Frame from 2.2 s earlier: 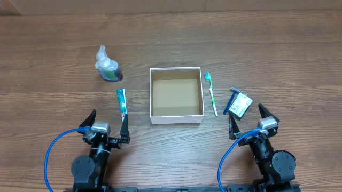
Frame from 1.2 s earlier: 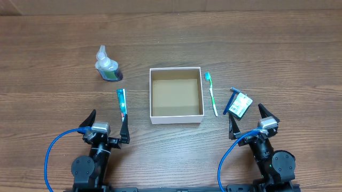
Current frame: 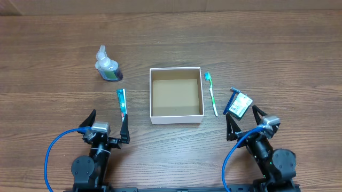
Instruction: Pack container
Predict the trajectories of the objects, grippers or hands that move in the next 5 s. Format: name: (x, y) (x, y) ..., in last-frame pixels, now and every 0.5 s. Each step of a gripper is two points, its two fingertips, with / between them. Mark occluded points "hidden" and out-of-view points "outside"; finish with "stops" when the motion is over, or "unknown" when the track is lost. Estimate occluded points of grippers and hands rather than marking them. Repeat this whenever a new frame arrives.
robot's left gripper: (96, 110)/(125, 115) (96, 110)/(125, 115) (96, 110)/(125, 114) (113, 112)/(139, 122) (89, 93)/(123, 99) (92, 61)/(122, 60) (89, 44)/(117, 43) (92, 45)/(111, 43) (97, 51)/(110, 49) (97, 49)/(111, 49) (103, 50)/(107, 50)
robot's right gripper: (228, 115)/(253, 108) (236, 86)/(265, 88) (221, 98)/(247, 100) (225, 101)/(251, 104) stops

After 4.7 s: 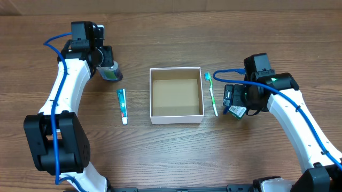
clear soap pump bottle: (108, 67) (108, 68) (146, 69) (168, 72) (167, 77) (163, 79) stops
robot's left gripper: (100, 52)/(110, 51) (102, 49)/(107, 49) (125, 36)/(130, 36) (161, 61)/(166, 61) (162, 60)/(166, 60) (158, 60)/(163, 59) (153, 55)/(168, 55) (109, 76)/(132, 74) (108, 101)/(126, 96) (113, 113)/(132, 108) (120, 105)/(128, 104)

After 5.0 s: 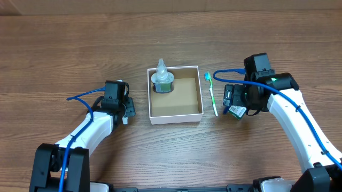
teal toothpaste tube: (122, 106) (121, 104) (127, 96) (147, 89) (161, 96) (157, 102) (155, 106) stops
robot's left gripper: (120, 105)/(128, 104) (121, 107)/(125, 106) (119, 92)/(120, 92) (154, 93)/(157, 93) (161, 97)/(163, 97) (155, 106)/(162, 105) (140, 90)/(157, 87) (84, 96)/(111, 82) stops
robot's right gripper: (226, 100)/(252, 103) (226, 100)/(252, 103) (226, 100)/(252, 103) (226, 100)/(252, 103) (226, 100)/(252, 103) (226, 100)/(252, 103) (226, 100)/(252, 103) (226, 100)/(252, 103) (226, 100)/(252, 103) (227, 96)/(252, 107) (235, 94)/(255, 110)

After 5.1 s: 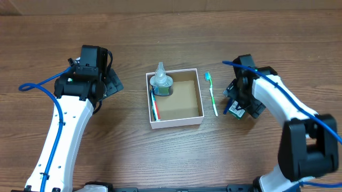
green and white soap packet: (240, 106) (240, 106) (243, 108) (246, 111) (245, 112) (243, 97) (190, 94) (185, 98) (178, 105) stops
robot's right gripper: (233, 97)/(253, 112) (230, 101)/(250, 114) (237, 102)/(254, 113) (237, 107)/(255, 117) (239, 108)/(251, 113) (242, 96)/(254, 100) (184, 92)/(196, 92) (178, 96)/(190, 96) (173, 103)/(184, 102) (170, 103)/(188, 100) (223, 87)/(246, 95)

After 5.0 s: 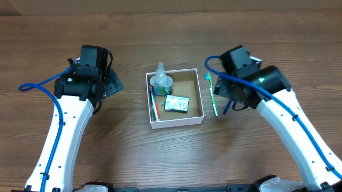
blue razor: (231, 100) (231, 100) (231, 100) (231, 100) hidden hidden hidden hidden hidden hidden (193, 104)
robot's right gripper: (223, 87)/(246, 95) (228, 94)/(247, 103) (226, 102)/(243, 111) (223, 102)/(239, 110) (224, 103)/(239, 111) (231, 108)/(234, 110) (235, 101)/(236, 102) (203, 97)/(205, 97) (181, 102)/(195, 101) (189, 103)/(211, 100) (220, 85)/(245, 87)

